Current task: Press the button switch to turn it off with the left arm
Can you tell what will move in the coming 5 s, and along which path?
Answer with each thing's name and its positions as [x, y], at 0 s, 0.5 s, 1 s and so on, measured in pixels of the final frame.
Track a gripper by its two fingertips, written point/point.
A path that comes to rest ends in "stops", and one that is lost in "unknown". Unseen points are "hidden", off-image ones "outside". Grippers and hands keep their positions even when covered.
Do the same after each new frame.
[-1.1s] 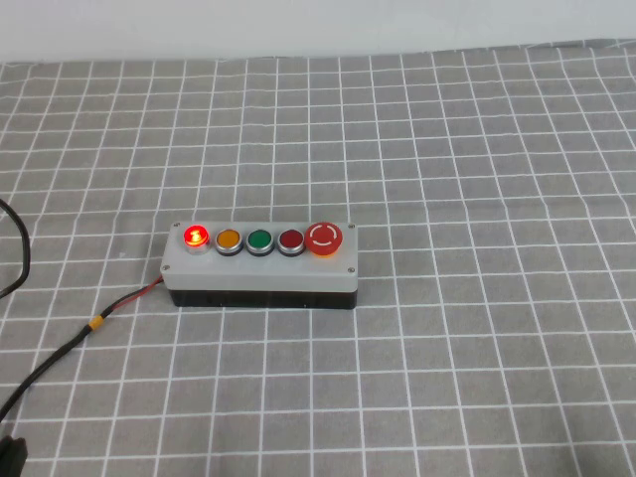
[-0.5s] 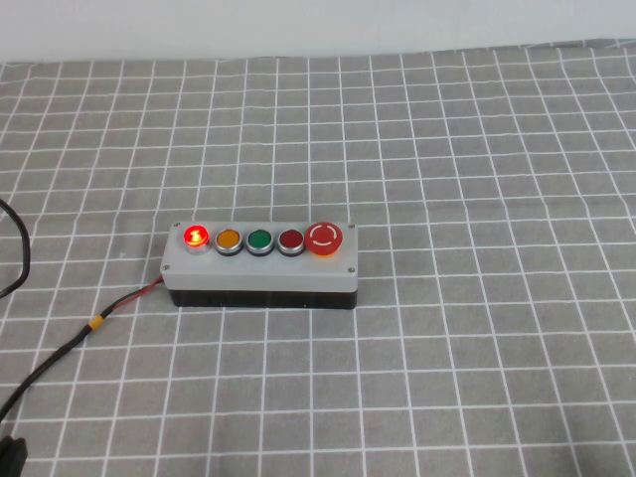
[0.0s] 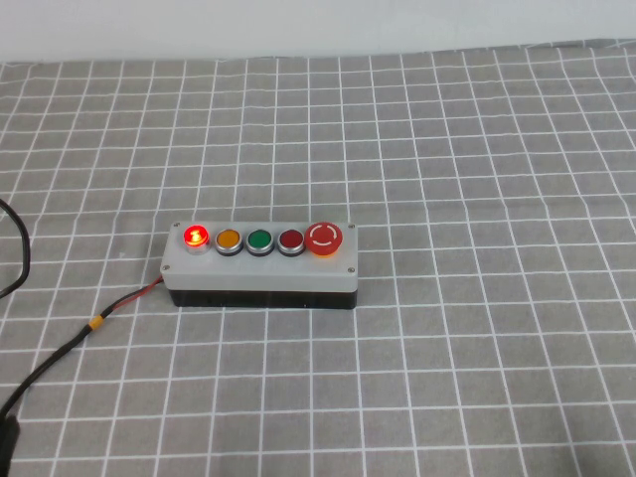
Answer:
left gripper: [4, 416]/[15, 417] outside outside outside outside outside [178, 227]/[185, 229] [184, 230]/[190, 232] [190, 231]/[197, 233] [168, 192]/[177, 194] [137, 139]/[148, 141]

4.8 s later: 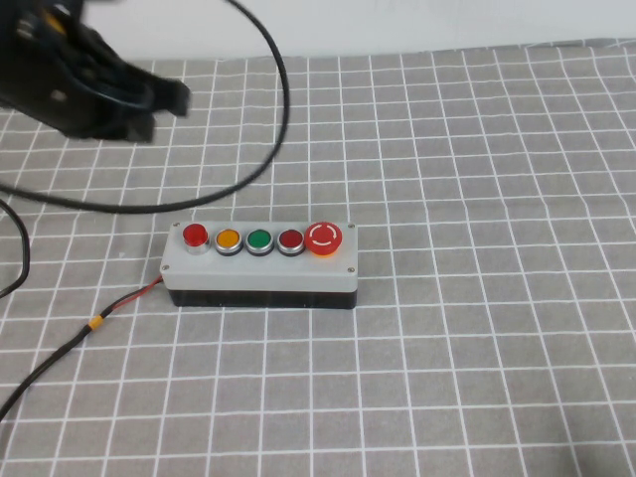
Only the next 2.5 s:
left gripper: [137, 139]/[148, 141] outside outside outside [17, 431]/[30, 434] [14, 432]/[27, 434]

